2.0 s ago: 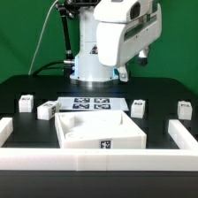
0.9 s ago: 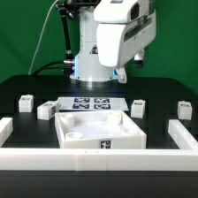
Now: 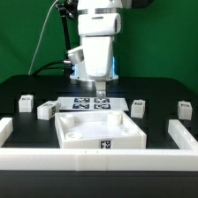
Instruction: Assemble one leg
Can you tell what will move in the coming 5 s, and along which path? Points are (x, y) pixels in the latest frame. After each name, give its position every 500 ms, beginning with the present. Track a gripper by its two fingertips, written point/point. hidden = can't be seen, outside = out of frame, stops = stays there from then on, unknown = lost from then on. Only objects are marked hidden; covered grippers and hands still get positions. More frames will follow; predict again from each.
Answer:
white square tabletop: (98, 131) (98, 131) (98, 131) (98, 131) (98, 130) (101, 130) (119, 132) (123, 134) (136, 137) (140, 138) (140, 138)
gripper: (101, 96)/(104, 89) (99, 105)/(92, 101) (97, 118)/(91, 112) (95, 117)/(93, 114) (94, 116)/(94, 116) (94, 116)/(94, 116) (122, 117)/(122, 116) (122, 118)/(121, 117) (133, 121)/(132, 120) (138, 122)/(137, 121) (139, 126)/(135, 118)

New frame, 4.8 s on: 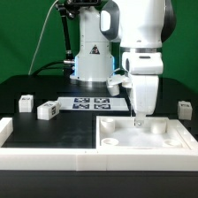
gripper: (138, 124)/(136, 119) (139, 126)/(135, 117) (139, 112)/(136, 105) (139, 103)/(138, 97) (138, 102)/(153, 98) (164, 100)/(188, 97) (171, 100)/outside (173, 100)/outside (165, 99)/(192, 99) (173, 95)/outside (171, 100)/outside

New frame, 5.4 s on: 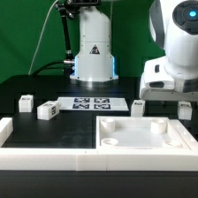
white table leg with tags: (185, 110) (183, 110) (179, 110) (178, 108) (174, 96) (168, 95) (164, 94) (167, 96) (169, 94) (171, 92) (176, 89)
gripper: (167, 107)/(193, 107) (169, 107)/(190, 108) (174, 108)/(185, 108) (173, 108)/(185, 108) (169, 93)/(181, 93) (166, 98)/(178, 97) (154, 87)/(167, 86) (161, 91)/(173, 89) (161, 98)/(173, 97) (161, 96)/(173, 95) (175, 82)/(189, 80)

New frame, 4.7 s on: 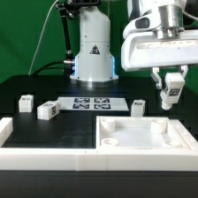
white square tabletop: (140, 138) (140, 138) (140, 138) (140, 138) (140, 138) (140, 138) (140, 138) (140, 138) (138, 137) (134, 136) (134, 136)
white table leg with tags: (172, 91) (178, 88) (184, 86) (183, 91) (176, 101) (178, 109) (175, 117) (176, 119) (175, 122) (171, 124) (168, 124)
gripper: (165, 88)/(177, 87) (174, 83)/(188, 81) (175, 82)/(189, 80) (174, 89)/(189, 88) (167, 97)/(182, 96) (169, 104)/(184, 103) (165, 113)/(180, 112) (166, 114)/(181, 113) (164, 119)/(180, 119) (161, 119)/(177, 119) (153, 121)/(184, 120)

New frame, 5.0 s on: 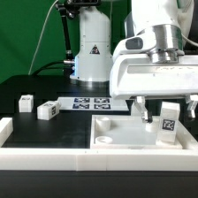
white square tabletop: (134, 136) (134, 136) (134, 136) (133, 136) (131, 136) stops
white table leg with tags: (168, 124) (167, 125) (167, 125) (165, 124) (162, 122) (159, 121) (163, 120) (166, 120) (169, 119) stops
gripper: (153, 121)/(184, 120) (151, 121)/(186, 120) (155, 108)/(189, 106) (147, 118)/(183, 113) (145, 122)/(183, 117) (160, 120)/(168, 119) (169, 122)/(169, 122) (172, 123)/(172, 123) (170, 121)/(180, 125) (162, 115)/(196, 121) (151, 110)/(184, 115)

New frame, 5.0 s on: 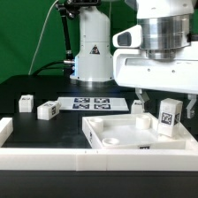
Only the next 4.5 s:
gripper: (151, 110)/(184, 115) (150, 113)/(182, 118) (153, 112)/(184, 117) (164, 113)/(178, 116) (165, 113)/(178, 116) (172, 113)/(178, 118) (168, 112)/(181, 120) (156, 114)/(185, 120) (151, 115)/(186, 115) (152, 116)/(182, 114)

